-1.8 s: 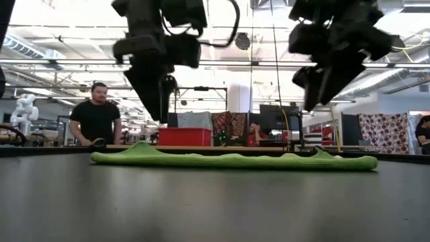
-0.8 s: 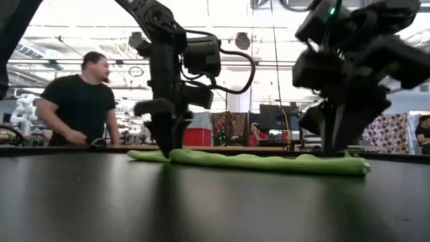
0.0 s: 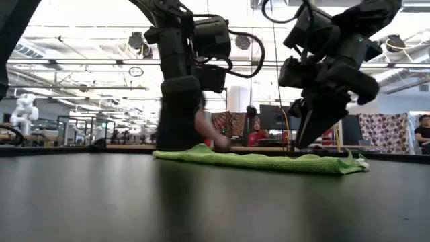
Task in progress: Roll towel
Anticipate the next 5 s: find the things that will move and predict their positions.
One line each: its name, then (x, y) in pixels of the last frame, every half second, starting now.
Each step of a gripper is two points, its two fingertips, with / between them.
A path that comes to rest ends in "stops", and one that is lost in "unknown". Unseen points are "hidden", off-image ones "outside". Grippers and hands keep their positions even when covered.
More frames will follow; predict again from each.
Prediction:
green towel: (259, 162) (253, 163) (232, 163) (222, 163) (222, 163) (222, 163) (222, 163) (222, 163) (224, 163) (226, 163) (227, 164)
left gripper: (173, 151)/(179, 151) (192, 152)/(197, 151) (193, 154)/(199, 153) (200, 142)/(205, 140) (208, 126)/(215, 127) (206, 97)/(218, 98) (164, 119)/(184, 113) (134, 165)/(160, 148) (142, 178)/(165, 161) (157, 177)/(173, 164) (165, 177)/(171, 165)
right gripper: (301, 149)/(296, 147) (288, 158)/(282, 156) (272, 149)/(267, 146) (272, 139)/(267, 136) (291, 115)/(286, 111) (335, 97)/(307, 96) (345, 100)/(306, 100) (308, 124)/(281, 119) (298, 154)/(273, 143) (306, 177)/(280, 159) (287, 174)/(277, 161)

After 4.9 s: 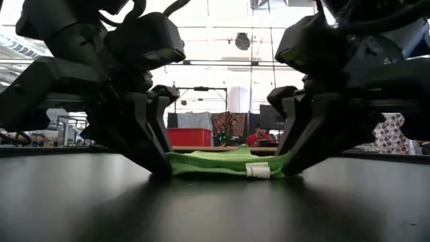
left gripper: (166, 177)/(173, 165) (159, 173)/(166, 162) (153, 169)/(160, 159) (146, 156)/(155, 149) (140, 109)/(155, 112) (143, 122)/(158, 121) (148, 151)/(162, 142) (153, 161)/(162, 150) (150, 166)/(156, 155) (143, 178)/(147, 169) (155, 175)/(156, 167)
right gripper: (287, 175)/(276, 161) (288, 171)/(279, 158) (290, 168)/(281, 155) (289, 163)/(286, 152) (281, 152)/(296, 152) (277, 149)/(297, 152) (274, 150)/(296, 152) (270, 150)/(294, 152) (270, 150)/(294, 152) (275, 148)/(296, 152) (299, 146)/(305, 147)

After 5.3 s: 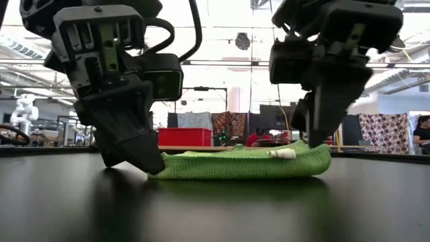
green towel: (240, 163) (243, 163) (244, 163) (244, 163) (243, 163) (240, 162) (239, 163) (245, 166) (239, 165) (242, 165) (250, 165)
left gripper: (158, 173)/(157, 165) (170, 155)/(157, 155) (176, 155)/(158, 155) (182, 155)/(158, 155) (175, 146)/(156, 152) (158, 132)/(150, 148) (145, 113)/(148, 133) (149, 83)/(155, 78) (115, 129)/(153, 125) (136, 183)/(164, 157) (162, 181)/(178, 154)
right gripper: (314, 147)/(309, 141) (345, 110)/(318, 113) (347, 137)/(314, 130) (349, 164)/(310, 147) (343, 176)/(311, 157) (333, 179)/(315, 164) (328, 182)/(320, 169) (342, 184)/(330, 169) (326, 178)/(316, 165) (330, 175)/(318, 163) (337, 169)/(323, 159)

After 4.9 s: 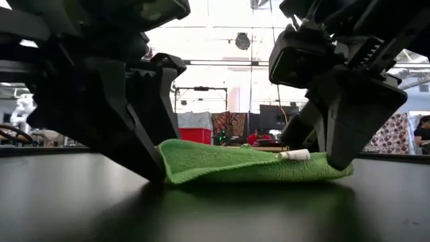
green towel: (250, 165) (250, 162) (246, 159) (257, 168) (270, 167) (278, 167) (281, 167) (281, 167) (271, 165) (255, 162) (238, 160)
left gripper: (161, 183)/(179, 156) (168, 173)/(177, 147) (176, 165)/(179, 143) (188, 187)/(181, 171) (199, 177)/(176, 163) (210, 170)/(177, 159) (214, 169)/(179, 159) (216, 123)/(199, 143) (214, 99)/(212, 131) (211, 111)/(213, 128) (208, 124)/(213, 125)
right gripper: (337, 169)/(324, 159) (334, 169)/(321, 158) (345, 175)/(329, 161) (343, 157)/(329, 151) (378, 95)/(334, 113) (405, 113)/(348, 122) (419, 150)/(359, 148) (350, 132)/(313, 133) (288, 118)/(272, 120) (268, 120)/(257, 121) (248, 122)/(242, 121)

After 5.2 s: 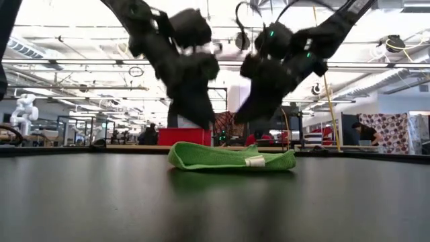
left gripper: (206, 129)/(213, 124) (204, 114)/(208, 114) (191, 152)/(199, 150) (184, 161)/(194, 159) (185, 161)/(196, 159) (187, 160)/(196, 159) (181, 141)/(194, 142) (175, 122)/(191, 126) (150, 132)/(177, 130) (164, 170)/(182, 155) (183, 166)/(188, 156)
right gripper: (240, 123)/(236, 122) (257, 104)/(253, 103) (276, 159)/(263, 154) (290, 163)/(274, 157) (286, 152)/(259, 145) (286, 172)/(269, 160) (282, 171)/(270, 160) (278, 169)/(271, 159) (276, 168)/(272, 159) stops

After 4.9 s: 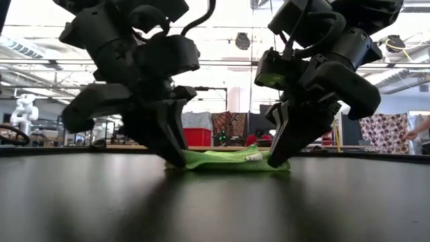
green towel: (228, 161) (233, 159) (238, 156) (241, 155) (241, 156) (240, 156) stops
left gripper: (181, 167)/(187, 157) (189, 159)/(189, 152) (196, 151)/(190, 147) (199, 146)/(188, 145) (195, 147)/(181, 150) (191, 148)/(174, 154) (191, 150)/(171, 156) (193, 152)/(170, 158) (195, 154)/(170, 159) stops
right gripper: (273, 167)/(270, 159) (280, 163)/(277, 155) (286, 159)/(284, 151) (291, 156)/(290, 149) (293, 152)/(297, 148) (295, 148)/(303, 147) (303, 146)/(305, 145) (313, 145)/(303, 143) (324, 144)/(302, 141) (318, 158)/(294, 152) (305, 165)/(284, 158)

